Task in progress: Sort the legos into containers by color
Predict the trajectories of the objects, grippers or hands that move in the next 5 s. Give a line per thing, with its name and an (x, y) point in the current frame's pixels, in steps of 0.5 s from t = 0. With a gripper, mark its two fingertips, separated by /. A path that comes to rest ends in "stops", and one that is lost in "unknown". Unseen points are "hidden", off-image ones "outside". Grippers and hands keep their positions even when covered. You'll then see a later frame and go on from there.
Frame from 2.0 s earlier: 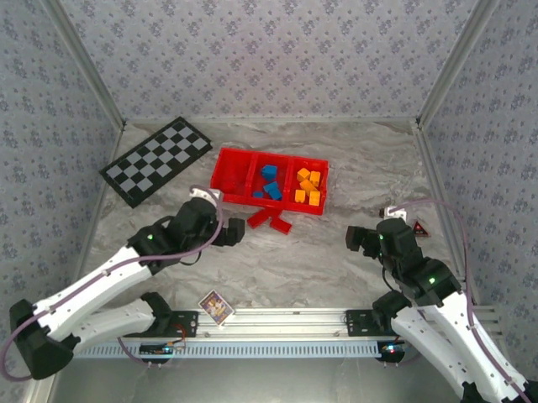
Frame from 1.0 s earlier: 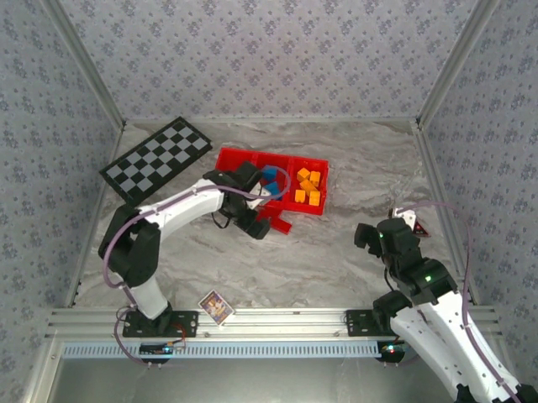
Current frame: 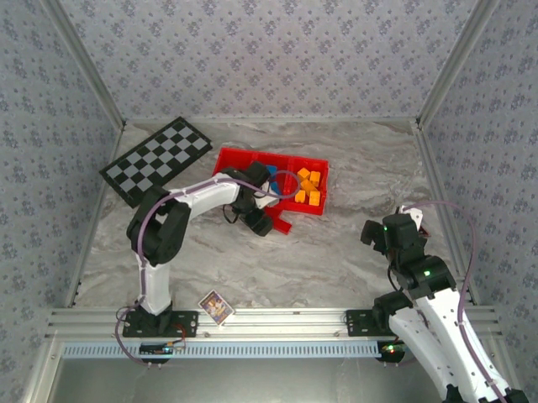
robot's left gripper: (248, 218)/(263, 231) (249, 220)/(260, 230) (250, 224)/(256, 228) (239, 215)/(246, 218) (228, 178)/(235, 180) (223, 166)/(236, 167) (211, 162)/(239, 165) (221, 214)/(252, 210) (248, 231)/(273, 214) (271, 235)/(291, 220) (275, 237)/(289, 226)
robot's right gripper: (373, 226)/(406, 238) (373, 226)/(406, 238) (373, 226)/(406, 237) (373, 225)/(406, 236) (373, 224)/(405, 236) (373, 224)/(405, 236) (371, 225)/(404, 236) (371, 225)/(403, 236) (367, 226)/(399, 236) (365, 225)/(397, 235) (363, 224)/(394, 234)

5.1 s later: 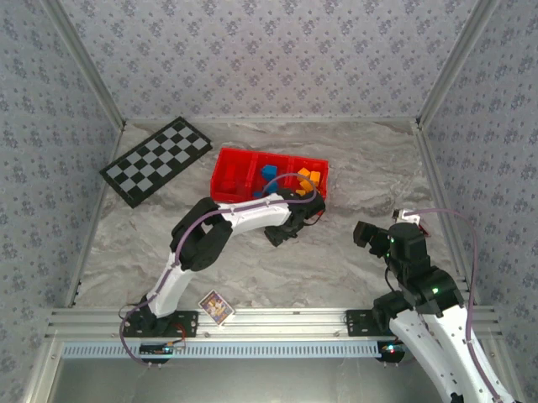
red lego brick: (230, 174) (230, 174) (230, 174) hidden hidden hidden hidden hidden hidden hidden (237, 163)
red three-compartment tray: (269, 181) (269, 181) (269, 181) (269, 181) (269, 181) (269, 181) (269, 181) (269, 181) (272, 178) (274, 173) (275, 171)
robot's left gripper: (274, 237)/(286, 228) (270, 237)/(276, 232) (238, 215)/(245, 211) (222, 178)/(229, 175) (227, 180)/(238, 177) (221, 184)/(241, 178) (234, 194)/(263, 193) (239, 216)/(267, 219) (250, 210)/(276, 215) (259, 202)/(285, 205) (264, 206)/(287, 215)

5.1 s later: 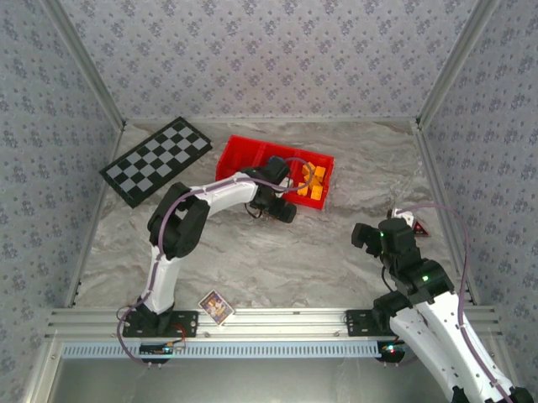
robot's left gripper: (265, 207)/(287, 217) (264, 208)/(280, 216) (266, 209)/(276, 214) (258, 196)/(270, 201) (233, 142)/(246, 144) (224, 151)/(244, 153) (216, 147)/(242, 148) (194, 182)/(224, 188) (164, 196)/(197, 198) (140, 213)/(172, 206) (148, 198)/(177, 194)
robot's right gripper: (361, 228)/(393, 238) (360, 228)/(392, 238) (360, 229)/(392, 238) (361, 229)/(393, 238) (361, 229)/(393, 239) (362, 230)/(394, 239) (363, 230)/(395, 239) (357, 210)/(390, 214) (363, 207)/(392, 210) (360, 192)/(389, 194) (359, 192)/(388, 194)

